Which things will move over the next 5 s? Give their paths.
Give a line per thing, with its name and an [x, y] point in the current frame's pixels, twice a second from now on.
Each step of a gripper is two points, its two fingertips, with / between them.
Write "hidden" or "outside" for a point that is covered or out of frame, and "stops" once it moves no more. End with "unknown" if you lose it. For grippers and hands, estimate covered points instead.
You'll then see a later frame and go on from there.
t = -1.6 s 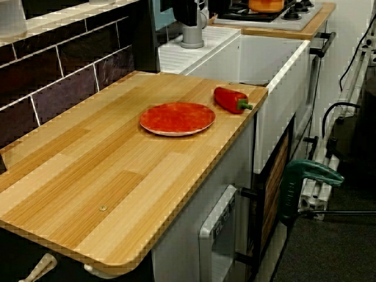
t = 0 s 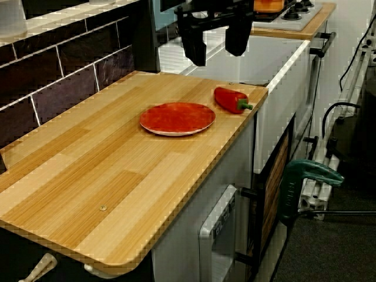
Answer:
red chili pepper: [231, 100] [231, 100] [231, 100] [231, 100] [229, 100] [226, 94] [214, 64] [192, 44] [163, 30] [166, 61] [169, 92]
red plate: [177, 119] [177, 119] [177, 119] [177, 119] [178, 116] [180, 115] [184, 118] stops
black robot gripper: [200, 65]/[236, 55] [212, 68]/[247, 62] [218, 75]/[251, 71] [216, 86]/[245, 80] [212, 100]/[240, 92] [207, 105]/[234, 96] [199, 74]/[220, 66] [177, 54]/[195, 46] [147, 41]/[164, 32] [151, 60]/[173, 50] [154, 79]/[181, 69]

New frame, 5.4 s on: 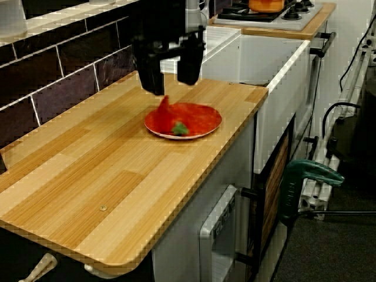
red chili pepper: [171, 117] [176, 118] [179, 119] [179, 119] [179, 119] [179, 119] [179, 119] [179, 118] [182, 117] [184, 115] [162, 116]
black robot gripper: [157, 94]/[188, 83] [115, 49]/[152, 38] [107, 28]/[147, 18] [148, 40]/[188, 35] [190, 53]/[229, 52] [181, 74]/[222, 76] [171, 95]/[210, 95] [164, 113]/[200, 111] [166, 115]/[196, 112] [168, 117]/[192, 113] [145, 119]/[169, 114]

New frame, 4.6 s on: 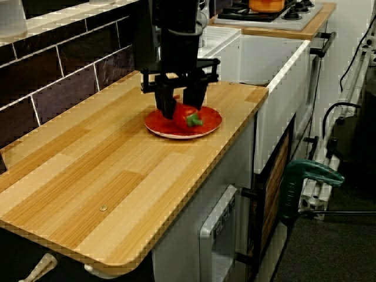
red chili pepper: [184, 115] [156, 117] [128, 118] [106, 122] [111, 136] [116, 149] [117, 152] [118, 151] [119, 150] [122, 147] [125, 142]
black robot gripper: [168, 118]/[192, 113] [139, 120]/[163, 115] [109, 122]/[135, 116] [86, 125]/[114, 118] [89, 132]/[121, 121] [91, 140]/[129, 125] [79, 137]/[119, 119] [76, 158]/[111, 139] [73, 179]/[103, 159] [81, 165]/[109, 145] [97, 128]/[123, 107]

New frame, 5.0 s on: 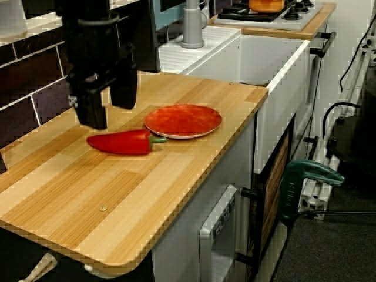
red chili pepper: [125, 142] [125, 142] [126, 143] [127, 149] [136, 123] [148, 90] [166, 69] [195, 70] [198, 84] [194, 101] [192, 111]
black robot gripper: [97, 128]/[123, 107] [104, 140]/[127, 119] [110, 152]/[130, 130] [118, 158]/[132, 141] [128, 131]/[142, 117] [138, 97]/[154, 86] [154, 74]/[174, 67] [180, 71]/[206, 66] [179, 75]/[211, 70] [170, 81]/[208, 73] [166, 79]/[209, 71]

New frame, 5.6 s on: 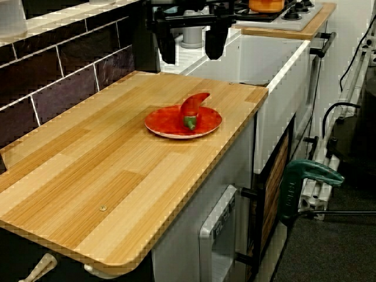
red chili pepper: [192, 111] [192, 111] [192, 111] [192, 111] [192, 111] [192, 111] [188, 101] [179, 75] [135, 78] [114, 96] [113, 121]
black robot gripper: [170, 63]/[214, 58] [168, 74]/[211, 71] [166, 86]/[209, 83] [165, 98]/[207, 96] [165, 107]/[206, 105] [165, 115]/[206, 113] [164, 110]/[202, 107] [162, 84]/[193, 81] [118, 89]/[150, 85] [96, 108]/[129, 104] [96, 132]/[128, 127]

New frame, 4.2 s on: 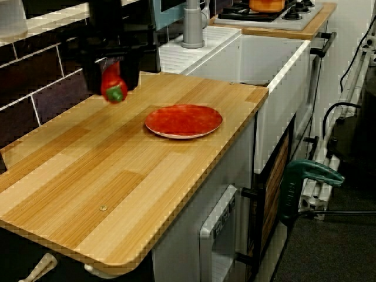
red chili pepper: [114, 82] [113, 106] [112, 131] [118, 155] [122, 160] [125, 159] [126, 159] [126, 159] [126, 160] [124, 155] [119, 139]
black robot gripper: [96, 94]/[130, 90] [96, 118]/[129, 113] [95, 141]/[128, 137] [93, 150]/[136, 144] [99, 145]/[143, 135] [106, 140]/[148, 125] [111, 142]/[150, 125] [113, 154]/[148, 138] [114, 166]/[147, 151] [114, 170]/[143, 157] [108, 155]/[136, 142]

